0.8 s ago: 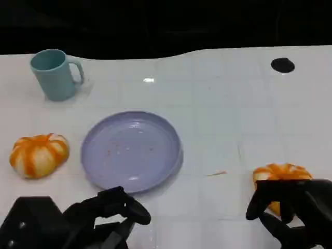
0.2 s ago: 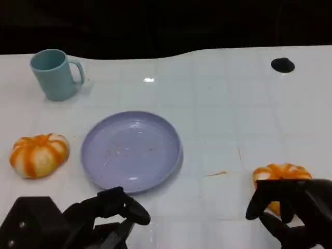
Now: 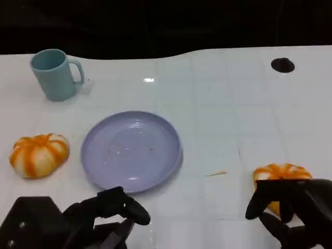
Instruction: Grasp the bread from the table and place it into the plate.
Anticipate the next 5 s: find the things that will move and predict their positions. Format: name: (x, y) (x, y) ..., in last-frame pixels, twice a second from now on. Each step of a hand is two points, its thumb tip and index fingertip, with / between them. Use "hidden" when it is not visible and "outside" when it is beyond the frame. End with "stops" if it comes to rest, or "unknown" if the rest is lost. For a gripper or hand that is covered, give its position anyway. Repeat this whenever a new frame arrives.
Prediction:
orange-striped bread bun: (283, 189) (283, 189) (283, 189) (283, 189) (283, 189) (280, 185) (277, 174) (256, 160) (221, 145) (186, 131) (173, 141)
left robot hand: (131, 221)/(147, 221) (130, 221)/(146, 221) (130, 221)/(146, 221) (132, 220)/(148, 221) (135, 220)/(151, 221) (137, 219)/(154, 220) (139, 218)/(155, 219) (140, 218)/(156, 219) (141, 218)/(157, 219) (143, 218)/(158, 219) (145, 222)/(161, 223)
right robot hand: (260, 215)/(250, 216) (265, 212)/(249, 200) (270, 217)/(251, 180) (275, 226)/(258, 165) (274, 219)/(263, 164) (267, 207)/(260, 164) (262, 191)/(257, 161) (240, 177)/(237, 153) (207, 165)/(203, 143) (173, 153)/(169, 132) (163, 159)/(154, 130)

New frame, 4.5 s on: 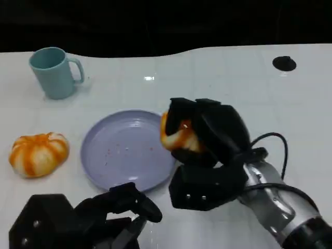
orange-striped bread bun: (186, 131) (173, 141) (159, 150) (146, 159) stops
left robot hand: (143, 218)/(158, 219) (145, 222)/(161, 223) (147, 225)/(163, 227) (149, 229)/(165, 231) (150, 229)/(166, 231) (150, 231)/(165, 234) (151, 232)/(167, 236) (148, 230)/(164, 233) (145, 230)/(160, 233) (141, 230)/(156, 232) (139, 230)/(154, 232)
right robot hand: (173, 153)/(169, 132) (163, 159)/(154, 130) (153, 165)/(138, 128) (143, 171)/(123, 126) (156, 178)/(134, 127) (188, 185)/(168, 150) (233, 191)/(218, 196) (269, 214)/(255, 222) (269, 217)/(255, 223) (268, 219)/(255, 224) (268, 221)/(255, 224)

